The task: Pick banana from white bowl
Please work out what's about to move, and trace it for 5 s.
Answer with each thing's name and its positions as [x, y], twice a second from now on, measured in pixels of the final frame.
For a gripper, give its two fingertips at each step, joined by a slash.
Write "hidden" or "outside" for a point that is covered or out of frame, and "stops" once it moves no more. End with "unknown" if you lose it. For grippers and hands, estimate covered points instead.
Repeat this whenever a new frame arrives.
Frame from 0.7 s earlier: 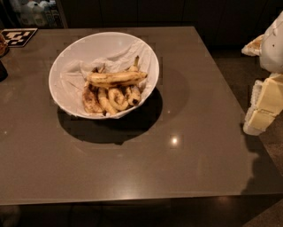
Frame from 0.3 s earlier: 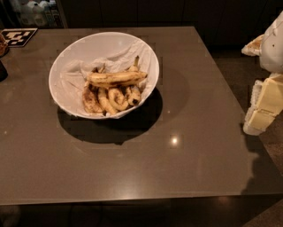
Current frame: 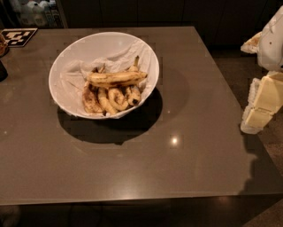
robot gripper: [249, 130]/[252, 102] [232, 118]/[233, 89] [215, 109]/[215, 80] [190, 103]/[189, 74] [172, 98]/[169, 71] [173, 96]/[170, 69] [154, 94]/[151, 67] [131, 92]/[128, 67] [123, 92]/[122, 68] [119, 92]/[118, 70] [118, 94]/[118, 73]

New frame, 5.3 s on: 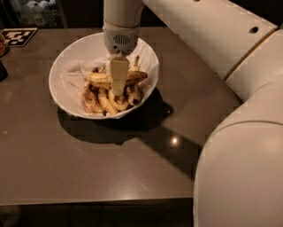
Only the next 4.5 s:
long spotted yellow banana: [117, 79] [118, 79] [120, 78] [124, 78] [127, 77] [133, 80] [136, 82] [138, 83] [139, 83] [141, 83]
robot gripper: [118, 95]/[118, 75] [120, 90]/[120, 77] [123, 87]/[123, 77] [127, 87]/[127, 76] [130, 86]/[130, 75] [135, 91]/[135, 79] [138, 92]/[138, 80] [139, 94]/[140, 81] [140, 94]/[141, 81] [143, 93]/[143, 81]

